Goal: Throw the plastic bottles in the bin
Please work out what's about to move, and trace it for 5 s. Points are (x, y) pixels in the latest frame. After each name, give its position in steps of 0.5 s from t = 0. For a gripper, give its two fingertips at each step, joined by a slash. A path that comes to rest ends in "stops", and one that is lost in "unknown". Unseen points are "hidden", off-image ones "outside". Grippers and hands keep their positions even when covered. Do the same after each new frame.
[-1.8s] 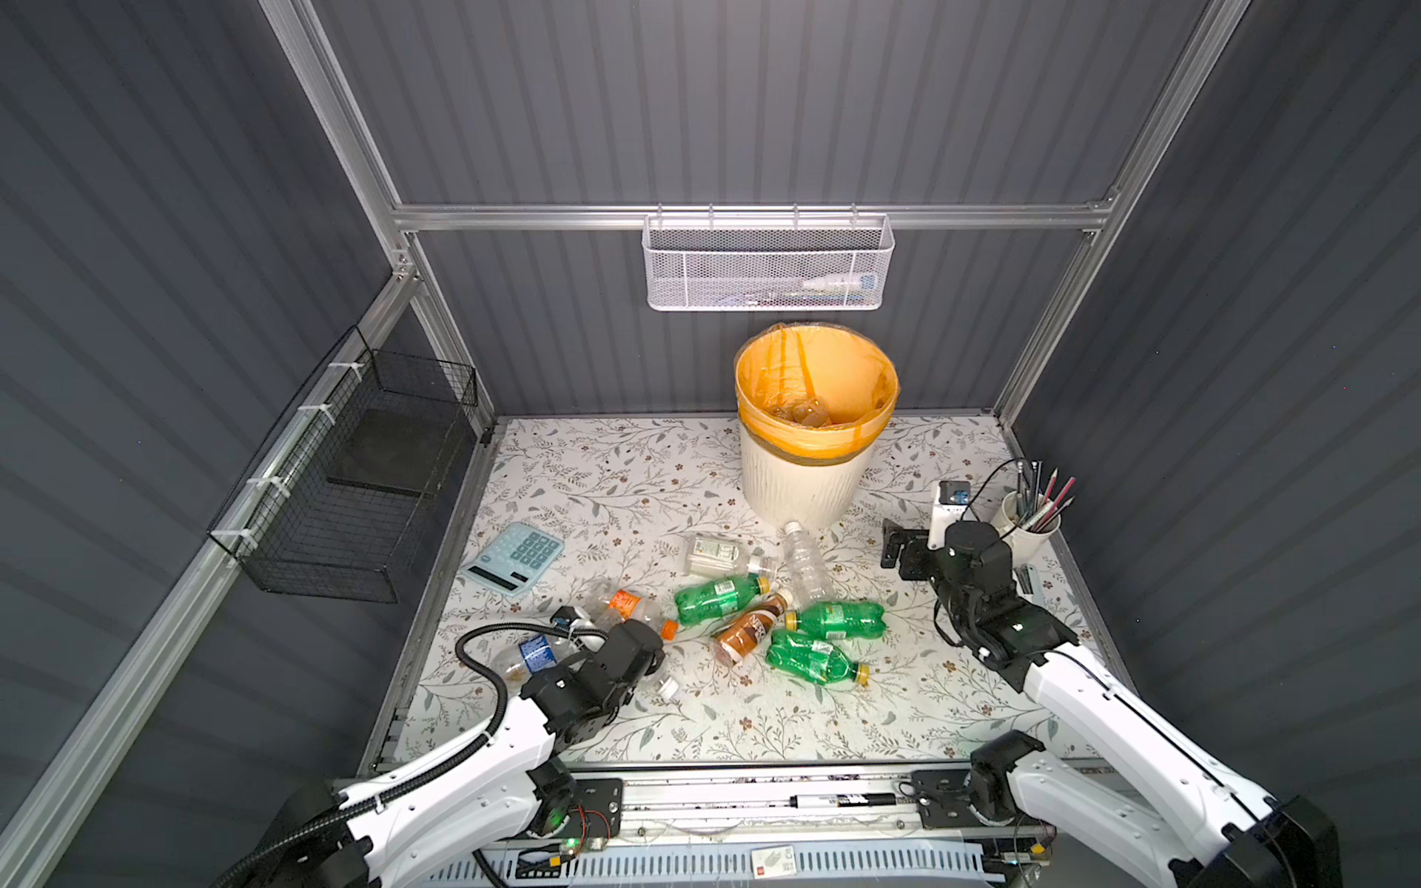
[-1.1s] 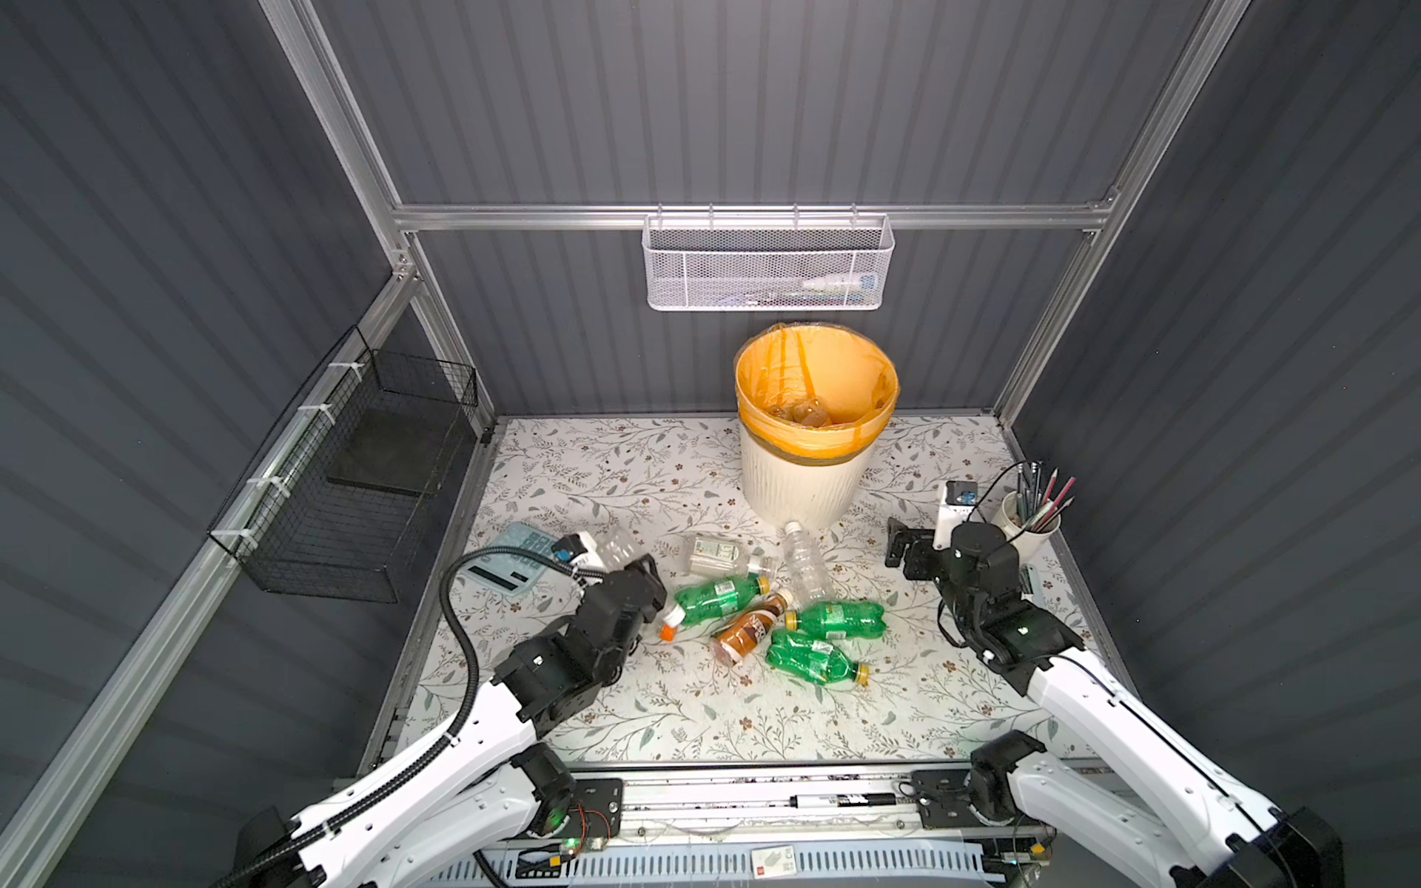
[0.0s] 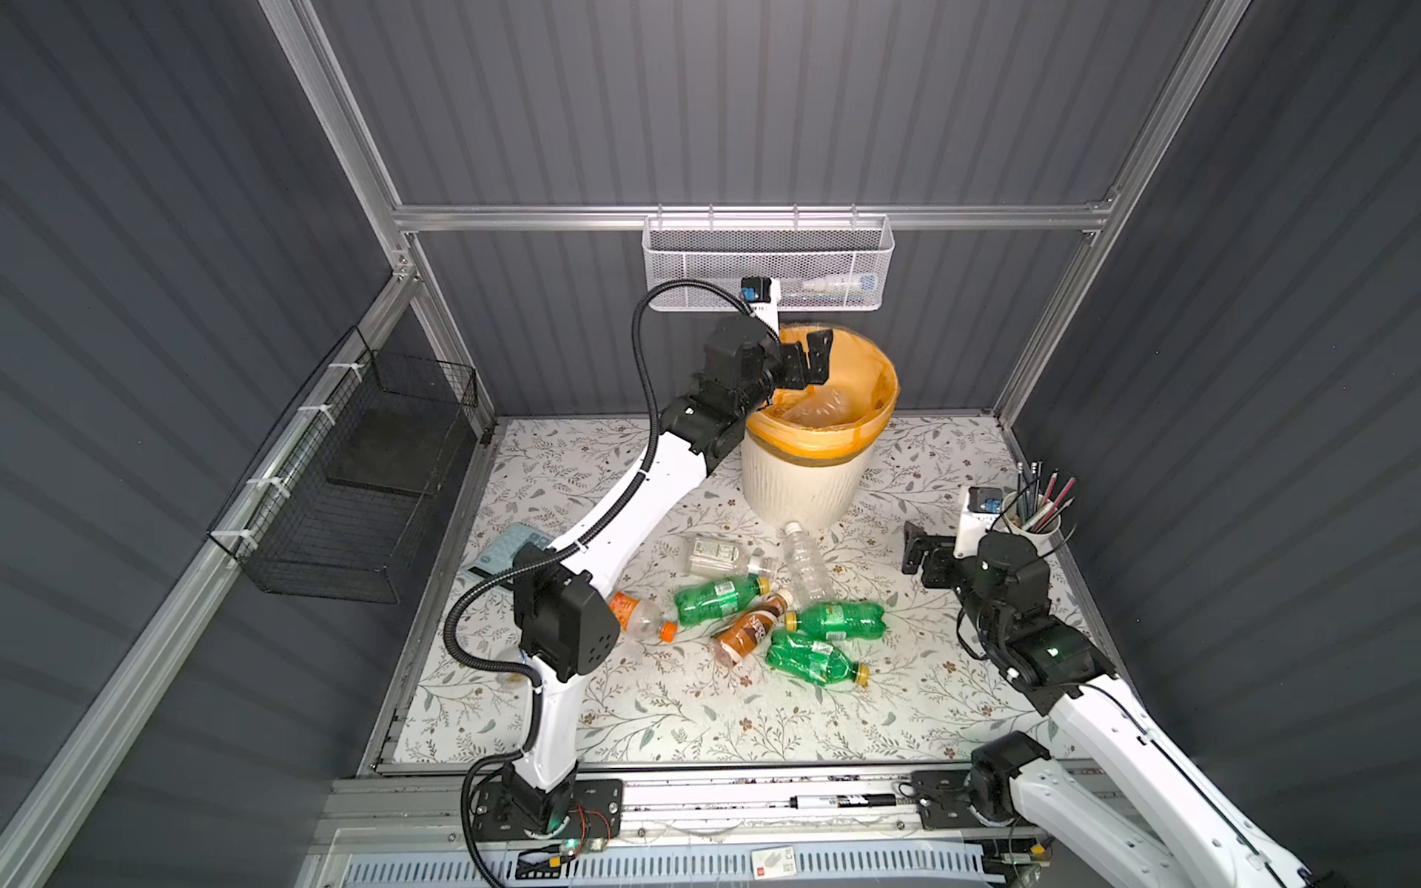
clear bottle with orange label and cap: (630, 608) (630, 608) (630, 608) (630, 608) (630, 608) (630, 608) (630, 608) (630, 608) (621, 563) (645, 435) (806, 402)
robot's left gripper: (770, 329)/(828, 329) (662, 382)/(730, 384) (569, 494)/(631, 480) (570, 591)/(619, 555) (586, 636)/(628, 595) (609, 630)/(646, 593) (619, 624)/(653, 591) (633, 611)/(658, 587) (633, 592)/(654, 573) (585, 403)/(613, 390) (769, 332)/(819, 324)
robot's right gripper: (907, 524)/(970, 526) (890, 532)/(948, 531) (819, 537)/(871, 523) (837, 533)/(893, 524) (842, 532)/(899, 525) (843, 532)/(900, 525) (845, 536)/(902, 530) (848, 538)/(905, 533) (852, 539)/(908, 535) (867, 533)/(926, 531) (876, 540)/(935, 539)

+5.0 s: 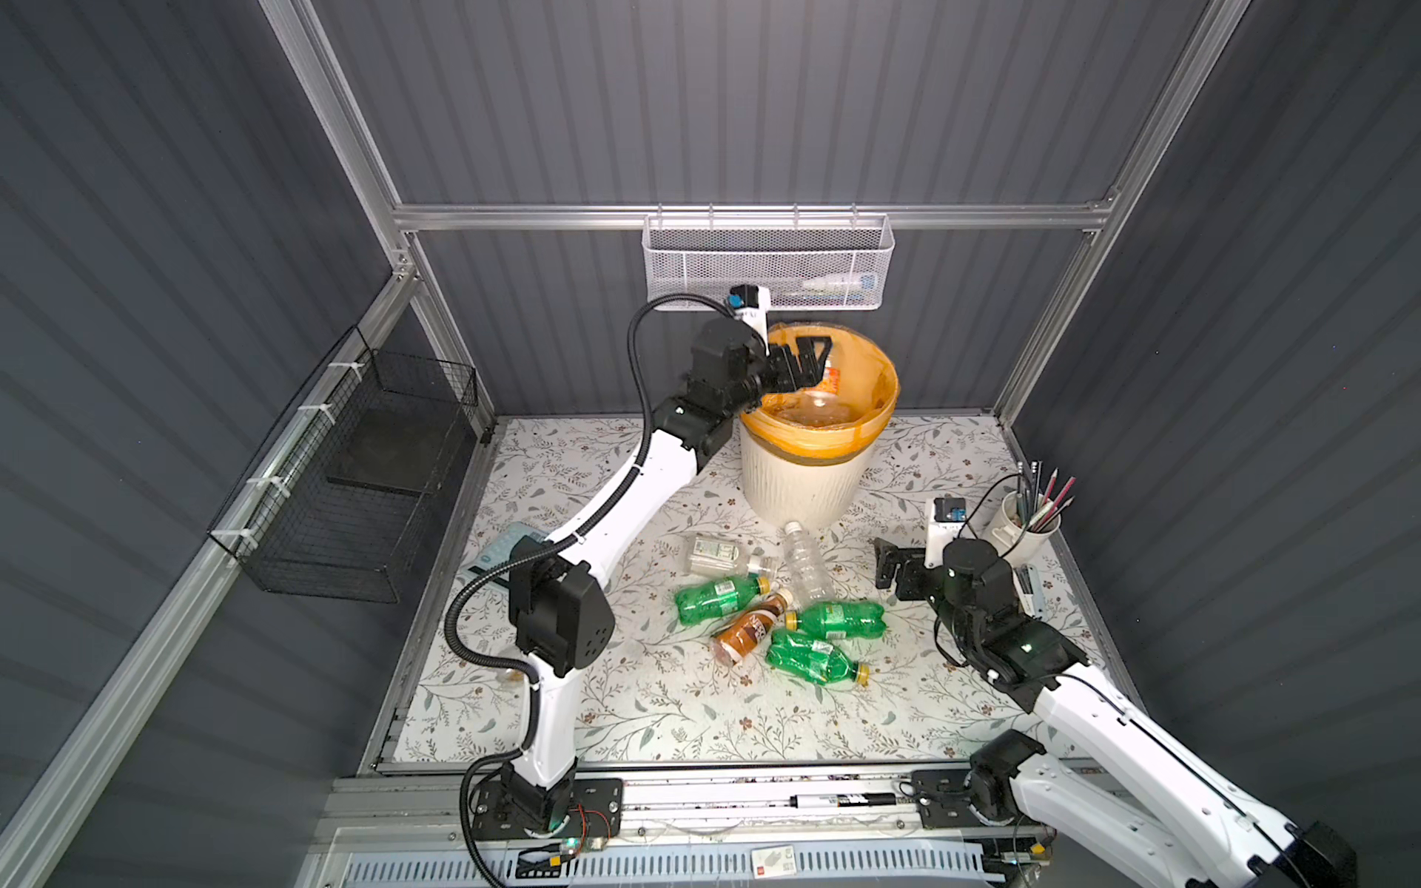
clear bottle with orange label and cap: (817, 400) (846, 402) stops
clear bottle with blue label and cap: (546, 650) (546, 650) (546, 650) hidden hidden hidden hidden (559, 664) hidden (597, 383) (799, 328)
robot's left gripper: (774, 343)/(824, 336) (682, 356)/(744, 354) (590, 480)/(652, 496) (548, 564)/(595, 603) (533, 620)/(573, 666) (533, 632)/(567, 673) (533, 642)/(562, 680) (546, 641)/(566, 663) (566, 555)/(590, 569) (562, 370)/(596, 369) (778, 327)/(836, 335)
robot's right gripper: (877, 541)/(935, 539) (869, 543)/(927, 539) (860, 541)/(917, 535) (859, 539)/(915, 532) (863, 538)/(918, 533) (864, 537)/(918, 531) (873, 537)/(926, 534) (877, 537)/(928, 538) (881, 536)/(932, 539) (895, 524)/(947, 529) (904, 515)/(959, 519)

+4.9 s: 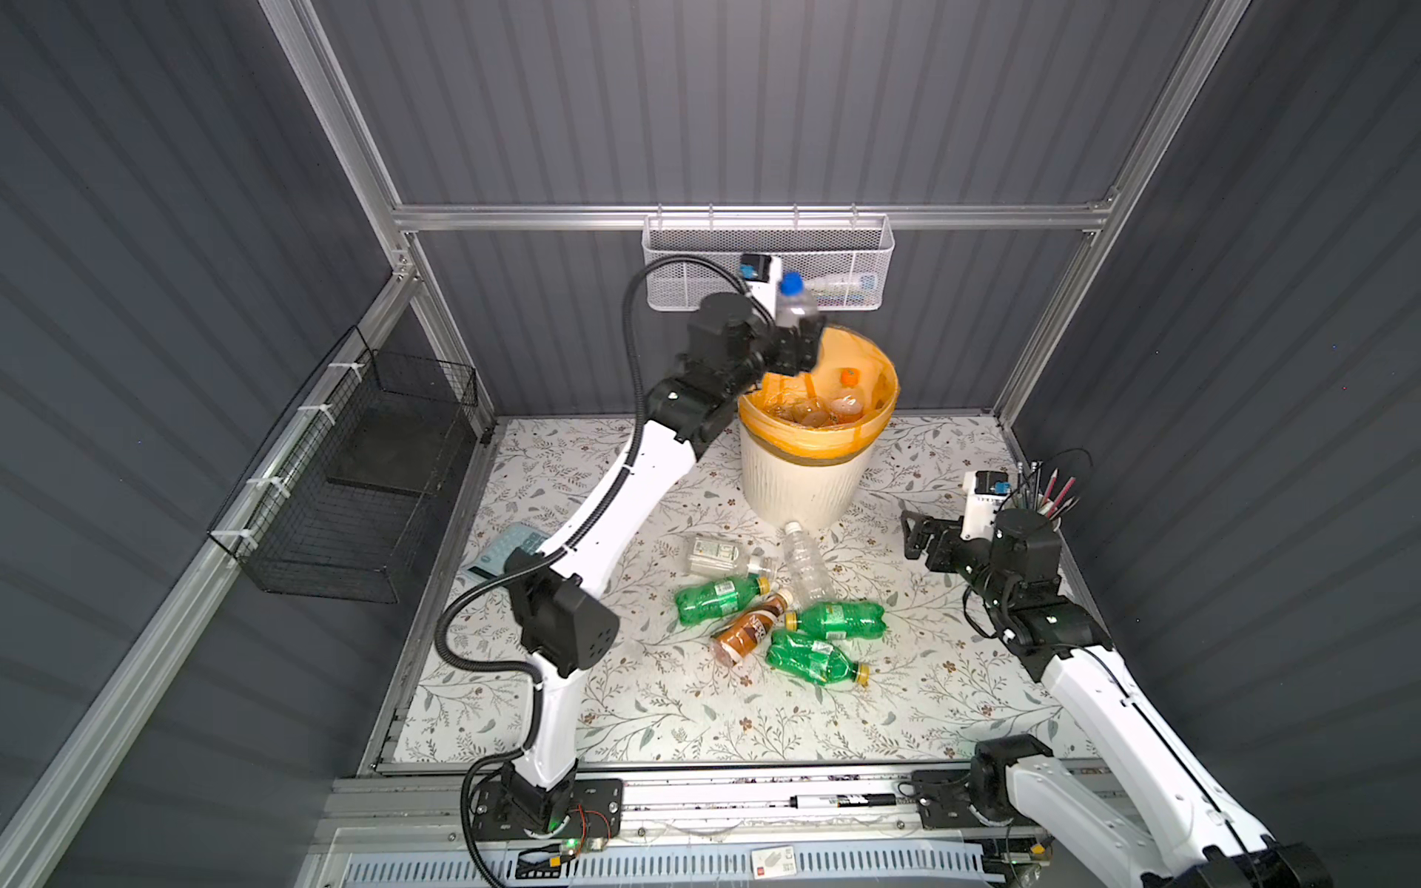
clear bottle with blue label and cap: (795, 317) (822, 398) (822, 410) stops
green bottle with yellow cap: (815, 659) (815, 659) (815, 659) (815, 659) (815, 659) (815, 659) (815, 659) (811, 661) (814, 639) (858, 554) (961, 381)
robot's left gripper: (767, 308)/(817, 314) (718, 326)/(782, 331) (650, 402)/(712, 402) (613, 504)/(672, 501) (599, 541)/(656, 534) stops
robot's right gripper: (903, 515)/(957, 519) (906, 523)/(961, 527) (906, 529)/(960, 536) (857, 565)/(911, 561) (810, 653)/(859, 624) (791, 671)/(834, 633) (783, 683)/(822, 641) (789, 683)/(823, 646) (792, 666)/(818, 639) (832, 566)/(866, 547) (945, 376)/(995, 367)

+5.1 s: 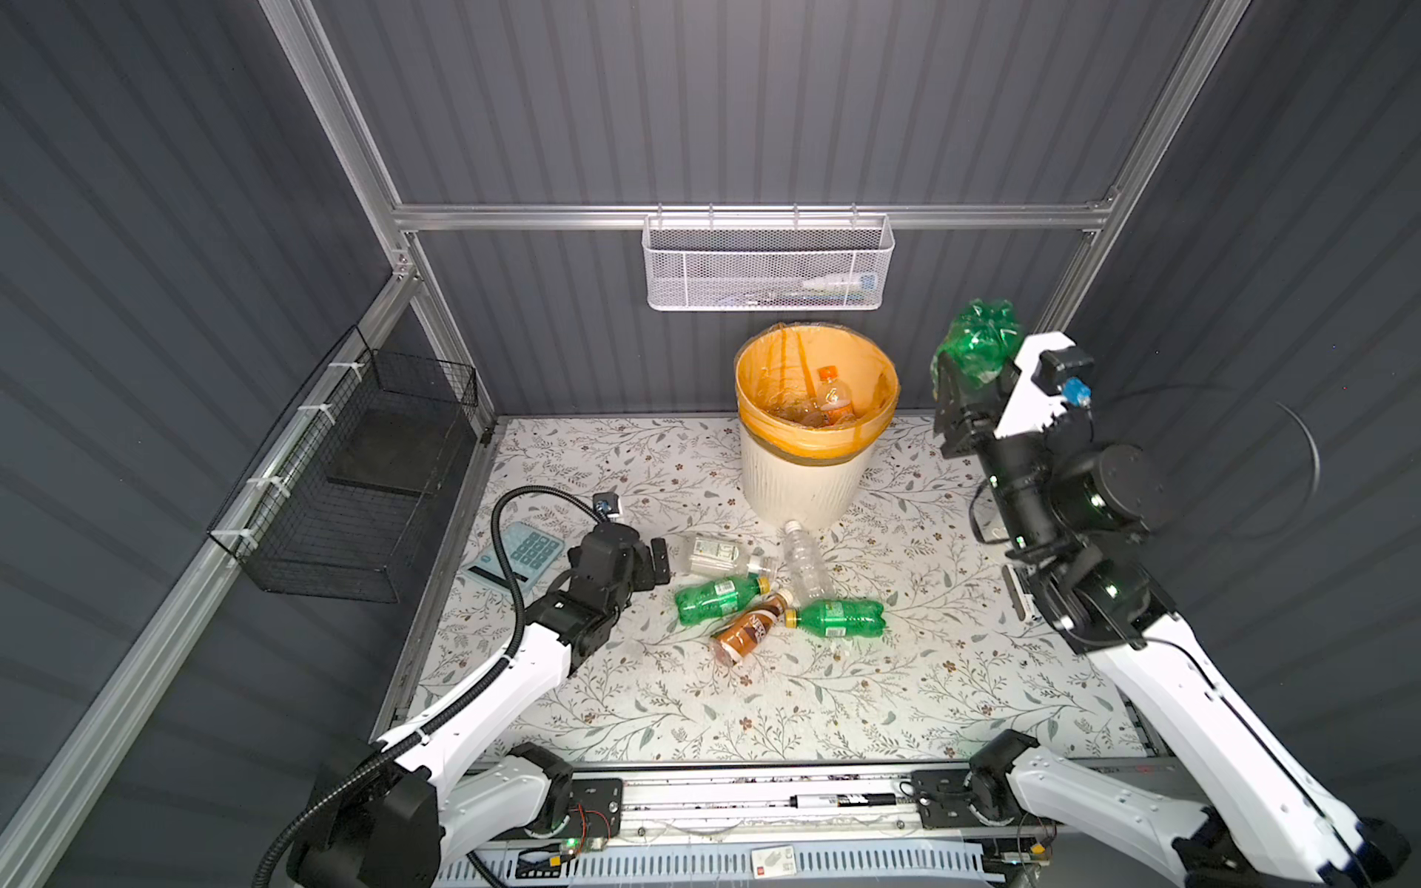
green bottle with yellow cap: (975, 357) (903, 379) (832, 400) (804, 408) stops
green bottle with yellow cap: (839, 619) (840, 626) (841, 632) (844, 657) (847, 684) (850, 704) (846, 683) (840, 648) (841, 634) (850, 628) (860, 621)
robot's left gripper: (602, 547)/(659, 542) (606, 552)/(662, 548) (610, 557)/(666, 553) (610, 560)/(666, 557) (607, 566)/(663, 562) (605, 565)/(661, 561) (605, 567)/(661, 564) (604, 572)/(660, 569) stops
robot's right gripper: (938, 354)/(987, 345) (814, 377)/(869, 367) (887, 443)/(946, 448) (862, 574)/(900, 608) (844, 617)/(888, 649) (829, 634)/(885, 636) (840, 643)/(896, 659) (847, 662)/(890, 703) (835, 640)/(866, 687) (839, 640)/(863, 680) (852, 626)/(871, 648)

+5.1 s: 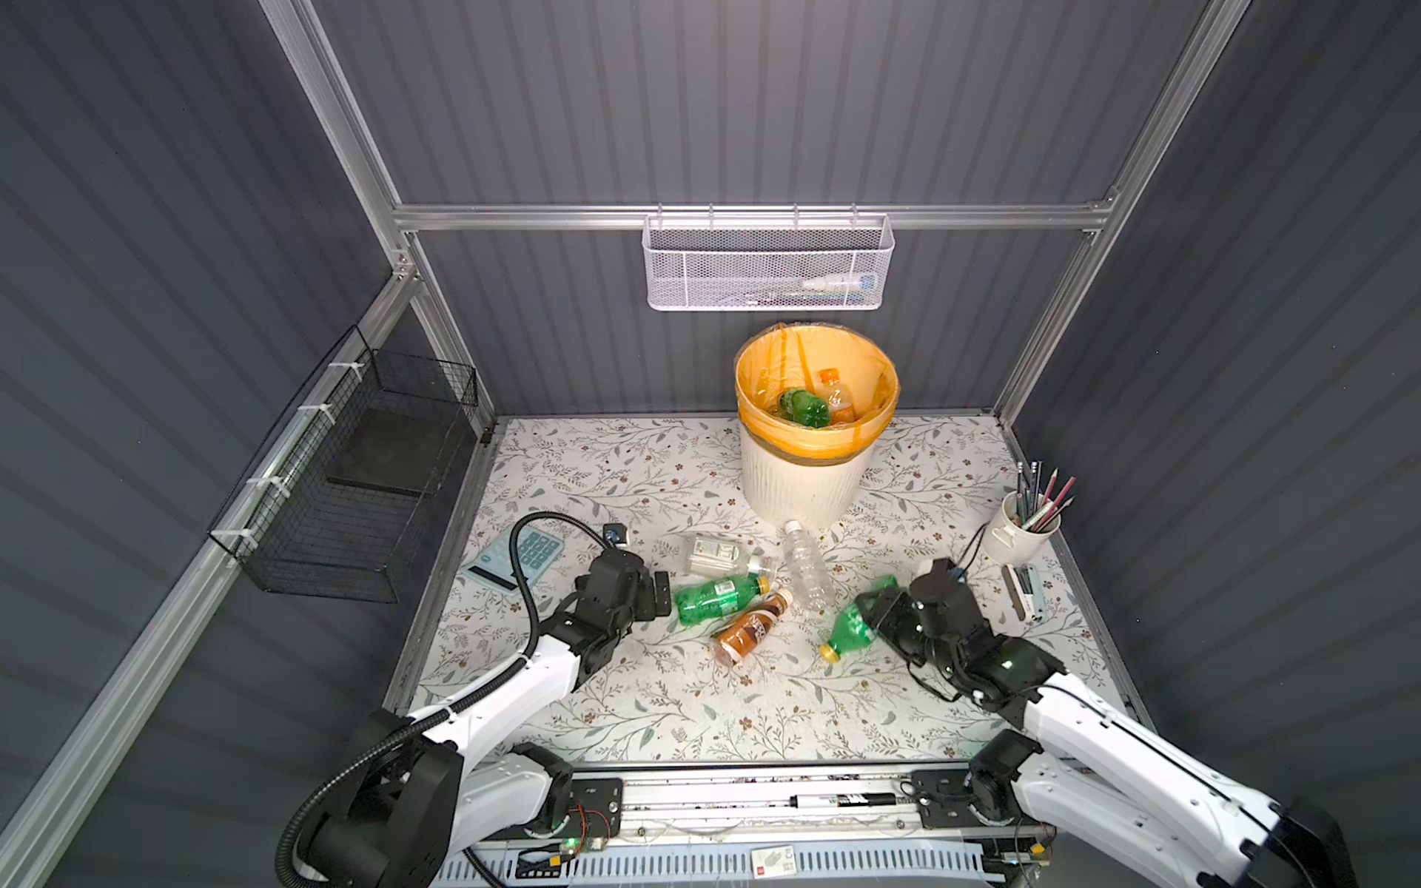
green bottle with yellow cap: (861, 619) (985, 408) (838, 389) (802, 405) (791, 404) stops
clear bottle with white cap: (806, 566) (806, 566) (806, 566) (806, 566) (807, 568) (811, 574) (822, 585) (845, 600) (853, 599) (888, 556) (962, 396)
robot's right gripper: (859, 598)/(879, 617) (993, 385)/(1026, 395) (823, 348)/(882, 348) (878, 399)/(941, 403) (809, 528)/(862, 528) (789, 556)/(830, 555) (816, 579)/(844, 580) (849, 602)/(890, 607) (844, 611)/(887, 613) (855, 576)/(887, 577) (968, 379)/(1009, 382)

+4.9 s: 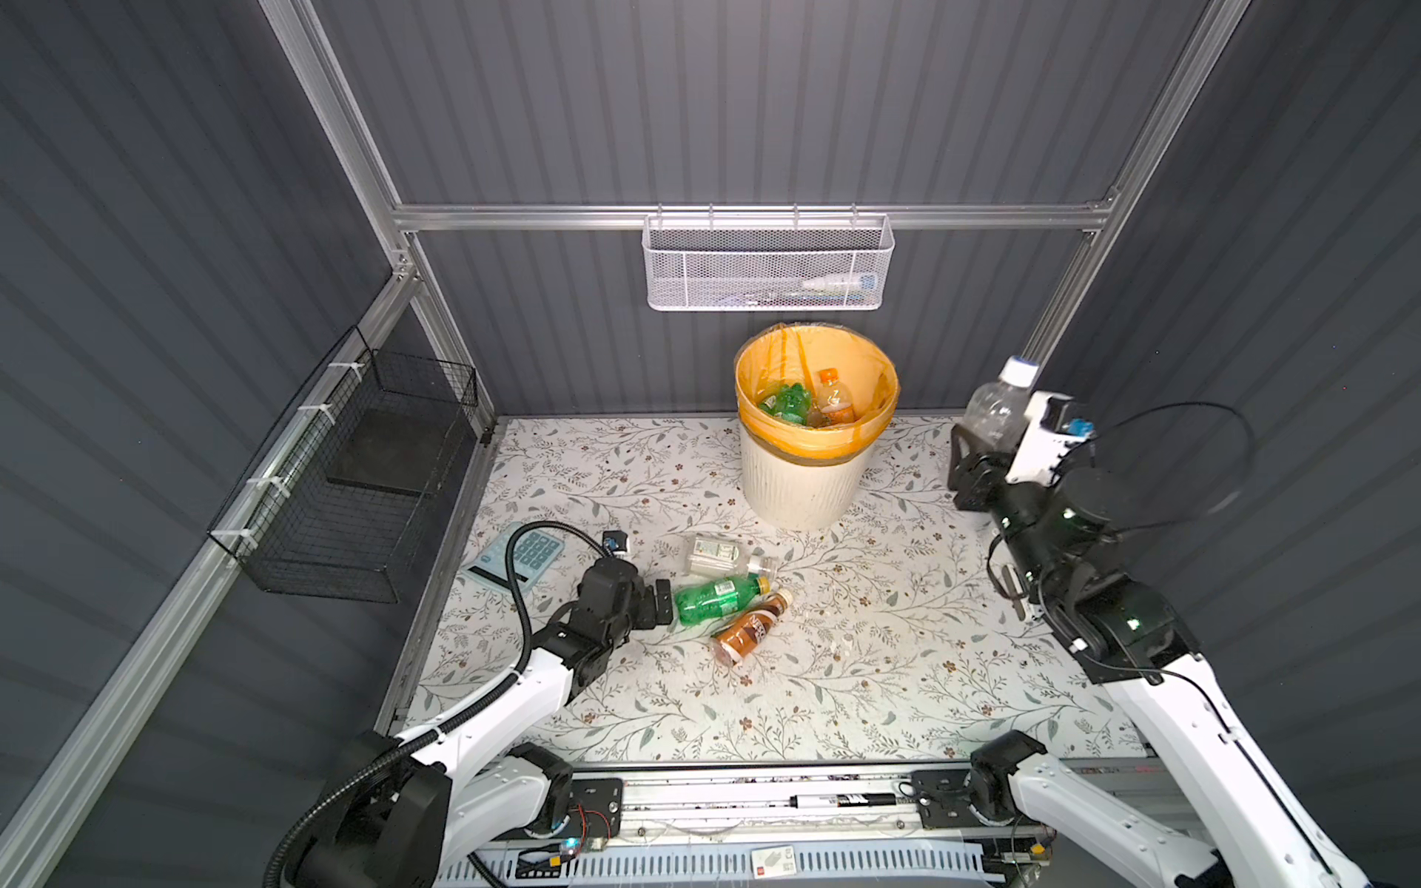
clear bottle with white cap: (992, 420) (839, 300) (821, 366) stops
brown tea bottle: (750, 628) (750, 628) (750, 628) (750, 628) (750, 628) (750, 628) (750, 628) (756, 636) (764, 642) (812, 530) (935, 335)
robot's right gripper: (952, 428)/(991, 431) (813, 310)/(865, 305) (868, 326)/(935, 324) (830, 481)/(886, 469) (763, 602)/(795, 556) (737, 662)/(748, 603) (735, 663)/(741, 612) (743, 666)/(748, 626) (749, 659)/(756, 628) (785, 539)/(808, 513) (900, 347)/(945, 331)

